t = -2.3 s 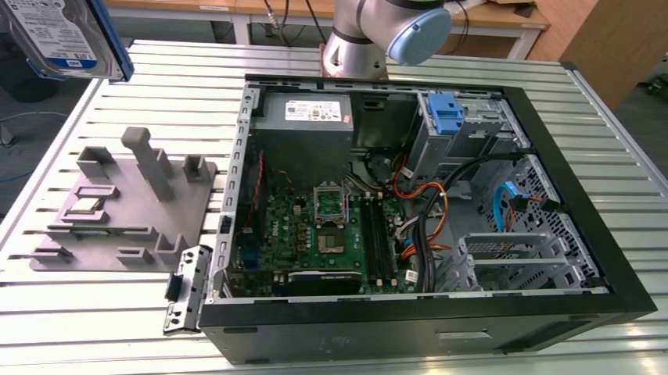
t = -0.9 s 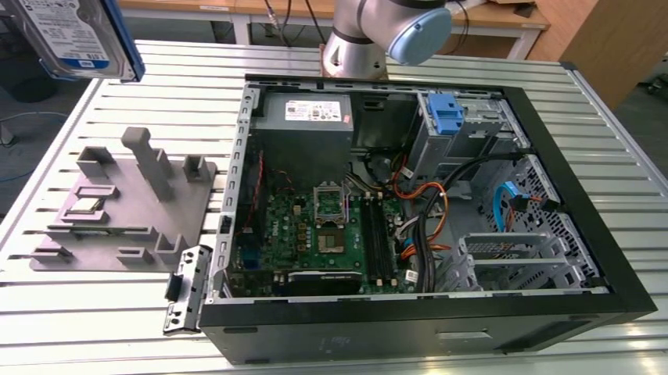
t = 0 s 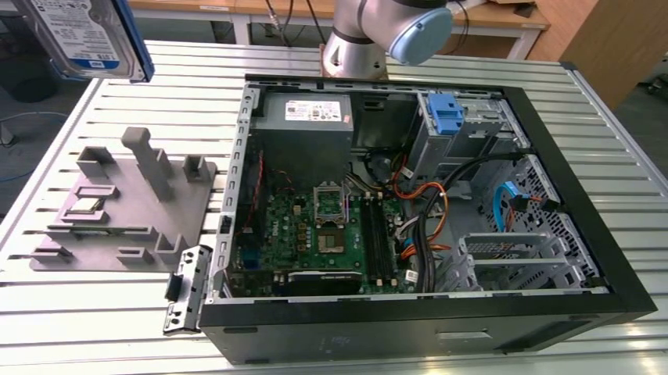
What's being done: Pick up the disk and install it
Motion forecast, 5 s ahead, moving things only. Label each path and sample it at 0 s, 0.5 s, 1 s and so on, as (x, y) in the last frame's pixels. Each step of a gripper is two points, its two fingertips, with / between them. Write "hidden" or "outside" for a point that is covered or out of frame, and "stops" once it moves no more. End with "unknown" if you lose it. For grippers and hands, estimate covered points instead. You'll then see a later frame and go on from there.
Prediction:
hard disk in blue caddy: (78, 18) (84, 18) (90, 19) (94, 19) (99, 19) (104, 19) (109, 19) (113, 19) (116, 19) stops

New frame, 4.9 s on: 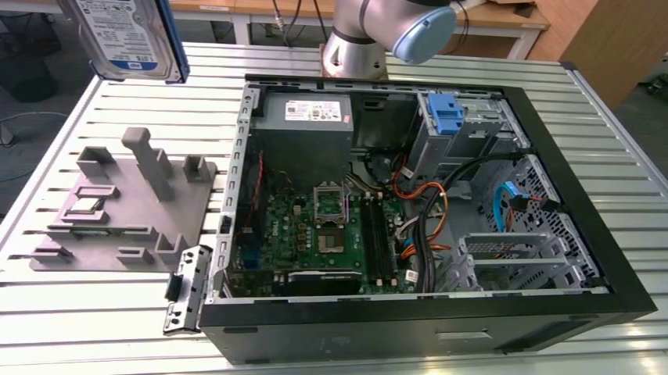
hard disk in blue caddy: (119, 19) (122, 19) (124, 20) (127, 20) (131, 20) (134, 20) (137, 20) (140, 20) (145, 20) (151, 20) (156, 21)

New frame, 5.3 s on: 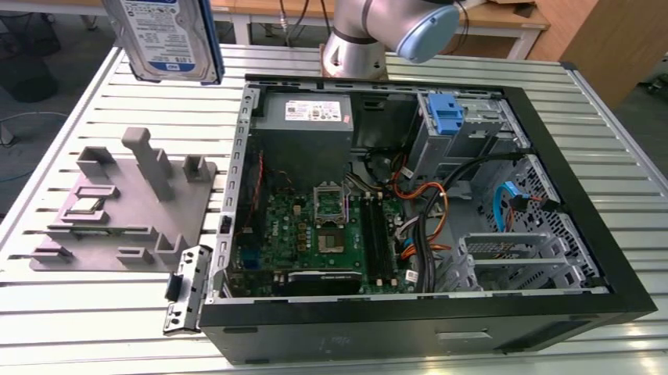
hard disk in blue caddy: (160, 21) (167, 21) (175, 21) (183, 21) (190, 21) (197, 21) (204, 22) (210, 22) (216, 22) (223, 22) (230, 22)

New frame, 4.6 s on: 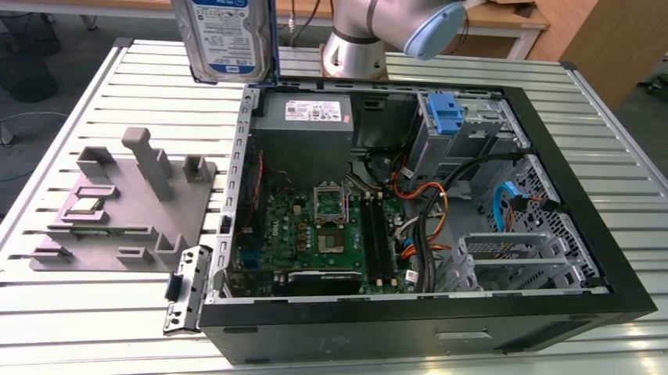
hard disk in blue caddy: (224, 22) (232, 23) (239, 23) (245, 23) (252, 23) (259, 23) (262, 23) (263, 23) (264, 23) (267, 23) (273, 24)

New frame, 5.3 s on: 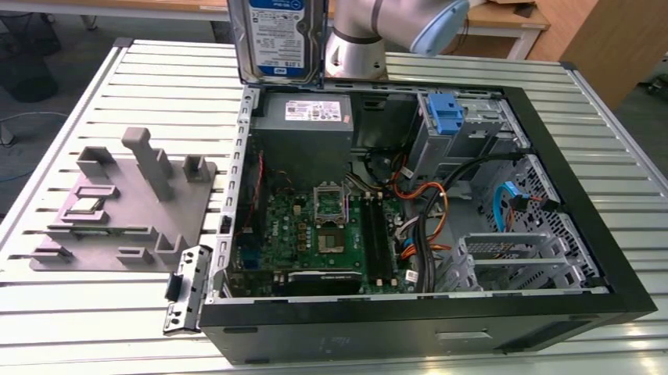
hard disk in blue caddy: (277, 24) (284, 24) (292, 24) (299, 24) (306, 25) (315, 25) (324, 25) (333, 26) (339, 26) stops

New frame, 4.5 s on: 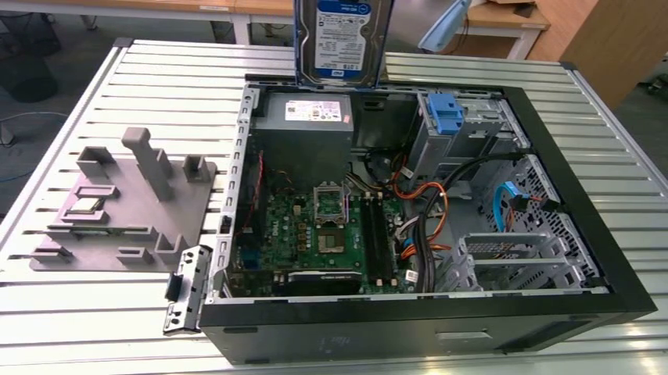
hard disk in blue caddy: (342, 26) (343, 28) (344, 30) (344, 32) (345, 35) (346, 39) (347, 42) (348, 47) (349, 52) (351, 56) (352, 60)
robot gripper: outside (350, 3)/(349, 0) (350, 4)/(349, 0) (351, 7)/(350, 1) (351, 10)/(350, 3) (353, 13)/(352, 5) (354, 16)/(353, 8) (355, 21)/(354, 13) (357, 25)/(356, 17) (358, 29)/(357, 21) (359, 33)/(358, 25)

